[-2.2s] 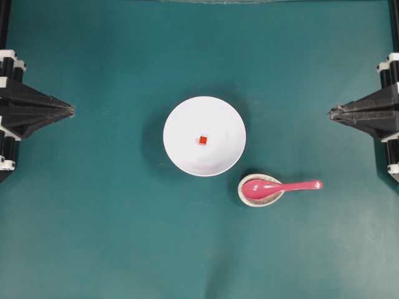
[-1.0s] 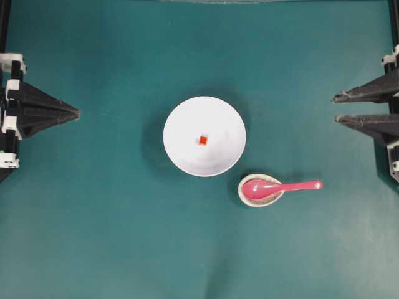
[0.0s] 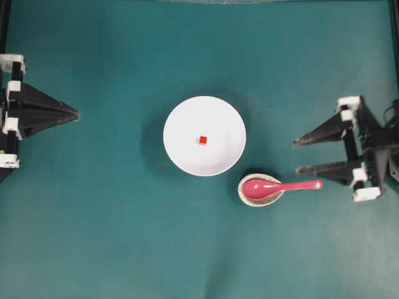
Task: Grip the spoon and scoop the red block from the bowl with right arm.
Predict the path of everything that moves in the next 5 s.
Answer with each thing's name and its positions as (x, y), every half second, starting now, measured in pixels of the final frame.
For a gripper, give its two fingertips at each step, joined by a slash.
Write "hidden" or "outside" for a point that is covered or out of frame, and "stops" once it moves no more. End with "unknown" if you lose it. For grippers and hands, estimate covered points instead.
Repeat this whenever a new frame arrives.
pink spoon: (279, 188) (279, 188) (279, 188) (279, 188) (279, 188) (279, 188) (279, 188) (279, 189) (279, 189) (279, 189) (270, 177)
robot's right gripper: (303, 177)/(296, 135) (294, 197)/(290, 160) (295, 202)/(292, 167) (293, 204)/(291, 169) (292, 204)/(290, 170) (291, 200)/(290, 170) (292, 202)/(290, 173) (292, 201)/(290, 174) (292, 199)/(290, 176) (292, 198)/(290, 176) (283, 192)/(281, 168)

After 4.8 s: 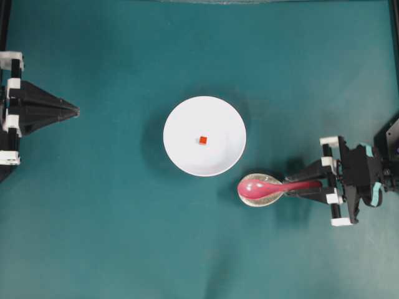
pink spoon: (277, 188) (263, 164) (245, 136) (233, 126) (226, 124) (228, 126) (230, 130) (229, 133) (226, 133) (216, 131) (206, 129)
small red block: (203, 140) (203, 140) (203, 140) (203, 140) (203, 140) (203, 140) (203, 140) (203, 140) (203, 140) (194, 139) (183, 136)
robot's right gripper: (290, 197)/(288, 175) (276, 177)/(275, 152) (258, 147)/(257, 121) (246, 131)/(246, 106) (236, 135)/(236, 112) (240, 132)/(238, 108) (240, 136)/(239, 113) (237, 138)/(236, 116) (234, 138)/(233, 117) (224, 137)/(223, 115) (210, 134)/(210, 111)

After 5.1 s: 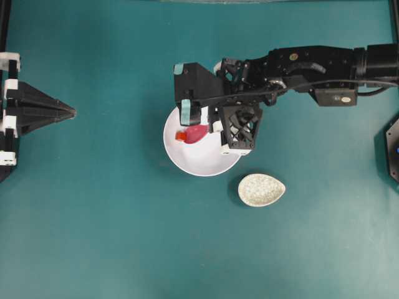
pink spoon: (203, 128) (200, 126) (196, 124) (193, 122) (194, 122) (202, 125) (206, 129) (207, 126) (205, 126) (206, 132) (210, 125)
small red block: (181, 136) (177, 133) (173, 131) (170, 129) (171, 127) (171, 128) (173, 131) (174, 127) (174, 127) (175, 132) (180, 122)
robot's right gripper: (210, 136)/(209, 114) (200, 135)/(199, 112) (199, 132)/(198, 109) (198, 131)/(197, 107) (197, 132)/(198, 109) (205, 135)/(205, 112) (208, 139)/(209, 117) (208, 136)/(210, 114) (206, 136)/(208, 114) (207, 143)/(209, 120) (219, 135)/(221, 111)

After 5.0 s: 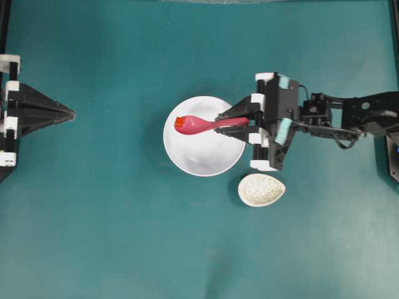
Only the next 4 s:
pink spoon: (209, 125) (217, 128) (222, 121) (225, 120) (229, 118) (231, 115) (229, 115) (229, 113) (229, 110)
small red block: (180, 121) (184, 125) (191, 117) (194, 116) (198, 115) (201, 112) (200, 112) (200, 110) (199, 107)
robot's right gripper: (218, 135)/(220, 111) (227, 141)/(229, 115) (234, 135)/(236, 108) (243, 134)/(244, 106) (244, 144)/(243, 117) (243, 128)/(244, 101) (241, 127)/(242, 100) (241, 126)/(242, 99) (241, 123)/(242, 95)

